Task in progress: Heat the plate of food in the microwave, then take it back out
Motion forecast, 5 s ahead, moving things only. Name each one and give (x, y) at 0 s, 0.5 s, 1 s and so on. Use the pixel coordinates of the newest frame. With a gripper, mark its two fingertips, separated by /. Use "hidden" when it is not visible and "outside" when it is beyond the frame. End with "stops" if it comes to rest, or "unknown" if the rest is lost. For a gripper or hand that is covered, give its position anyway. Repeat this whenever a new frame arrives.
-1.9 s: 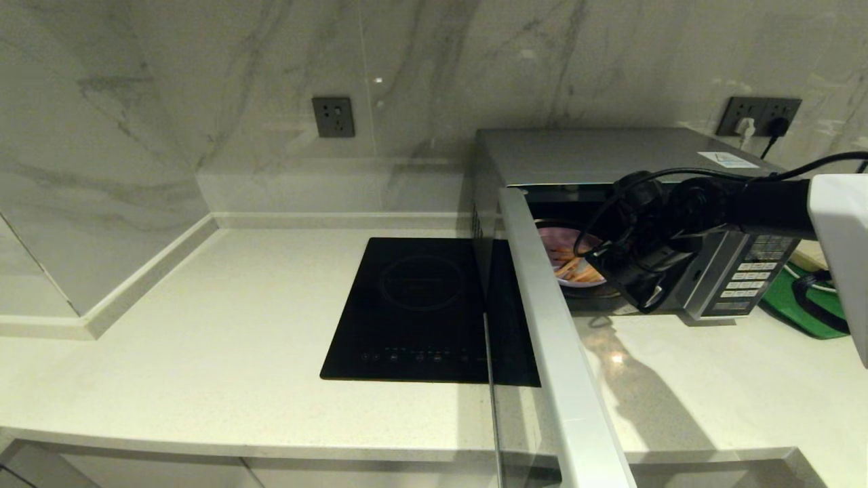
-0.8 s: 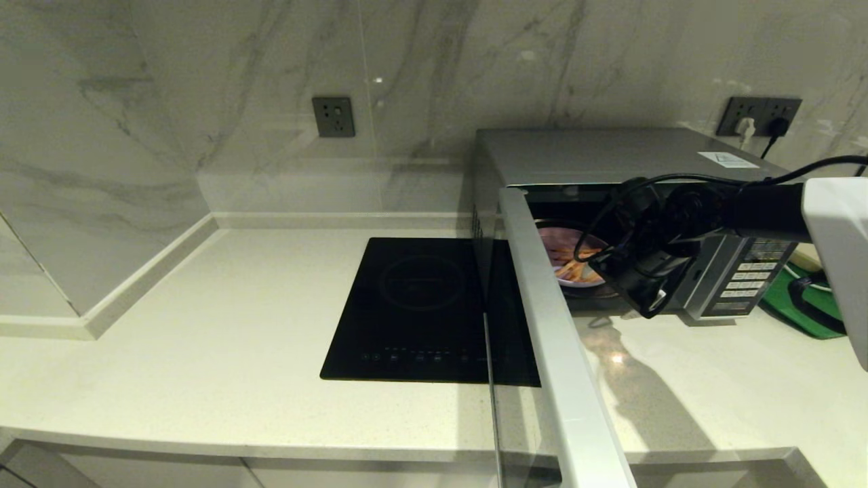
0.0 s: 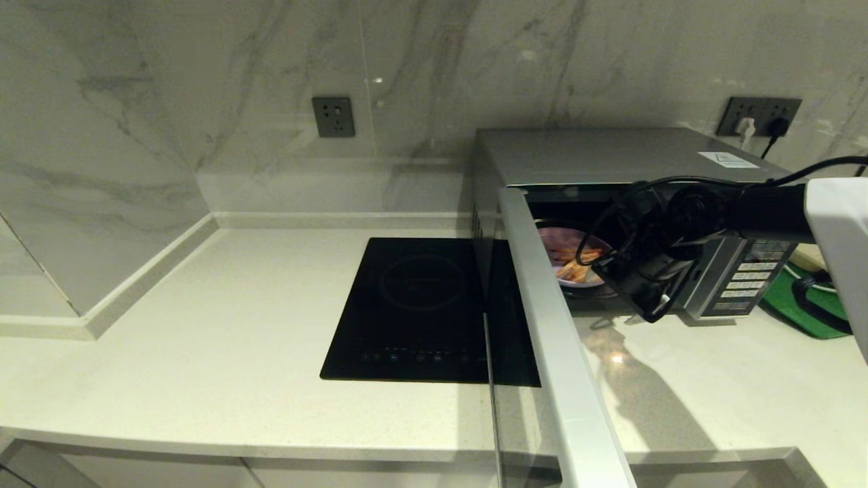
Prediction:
purple plate of fries: (563, 256) (567, 260) (567, 260) (571, 264) (571, 264) (576, 264) (581, 264) (586, 265) (591, 270) (604, 281) (631, 303)
robot's right gripper: (589, 279)/(628, 317) (595, 284)/(634, 322) (594, 282)/(633, 320) (602, 292)/(621, 311) (612, 280)/(613, 282) (620, 280)/(621, 281) (625, 280)/(626, 281) (631, 279)/(632, 280) (636, 286)/(637, 287) (653, 298)/(654, 299) (692, 324)/(694, 326)

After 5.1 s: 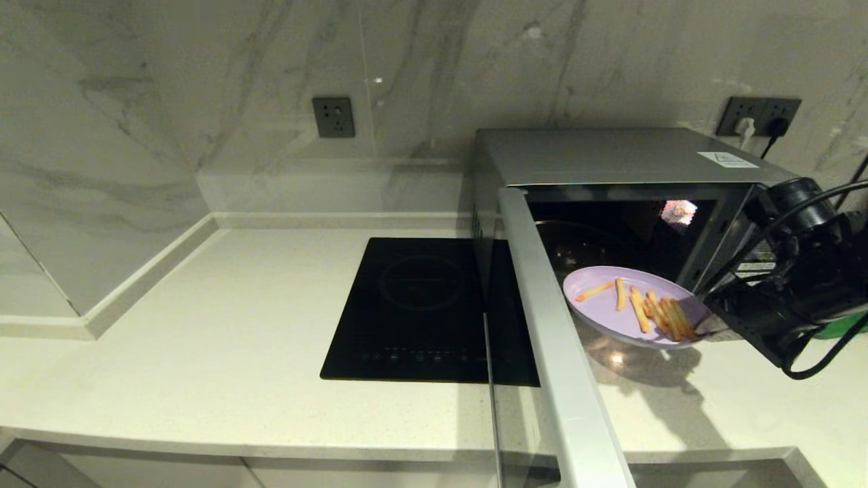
purple plate of fries: (635, 306) (666, 313) (742, 335) (809, 367) (867, 396) (867, 407) (867, 418) stops
robot's right gripper: (699, 326)/(701, 328) (728, 337)/(730, 338) (811, 363)/(813, 365) outside outside outside outside outside outside outside outside

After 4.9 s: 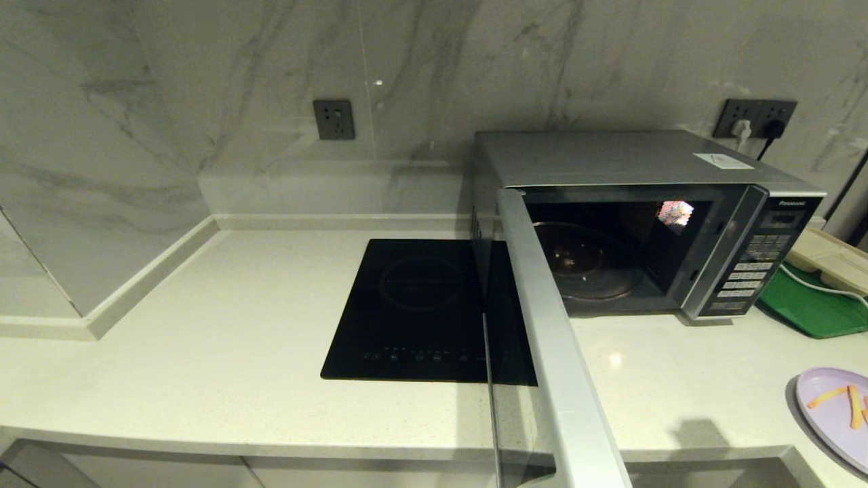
silver-framed glass microwave door: (534, 363) (534, 363) (534, 363) (535, 363) (536, 363) (586, 366) (654, 339) (648, 312) (642, 285) (638, 268) (635, 264)
robot's right gripper: outside (771, 183)/(774, 183) (552, 202)/(554, 202) (483, 260)/(486, 259) (498, 305)/(501, 304) (540, 297)/(543, 297) (666, 220)/(669, 220) (736, 246)/(738, 247) (791, 245)/(793, 246) (778, 230)/(779, 231) (765, 233)/(767, 234)

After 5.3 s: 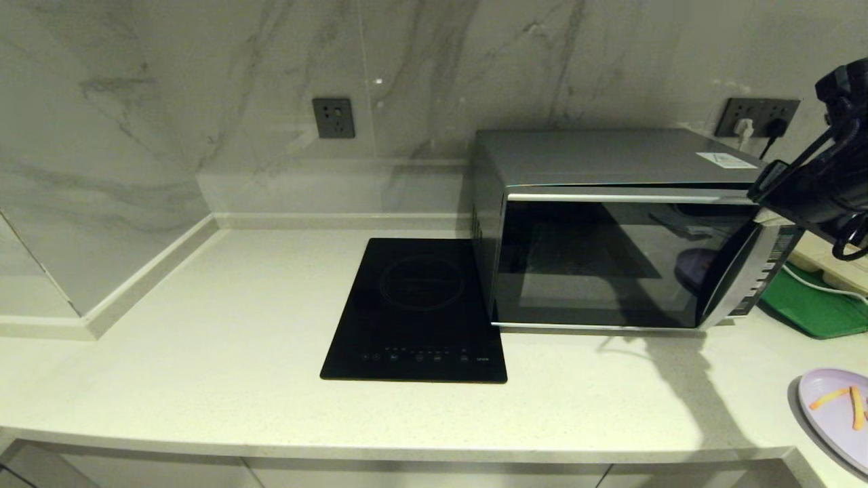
robot's right gripper: (754, 216)/(756, 216) (749, 217)/(751, 217) (742, 210)/(743, 211) (734, 210)/(736, 211) (726, 206)/(727, 206) (741, 207)/(742, 208) outside outside outside outside outside

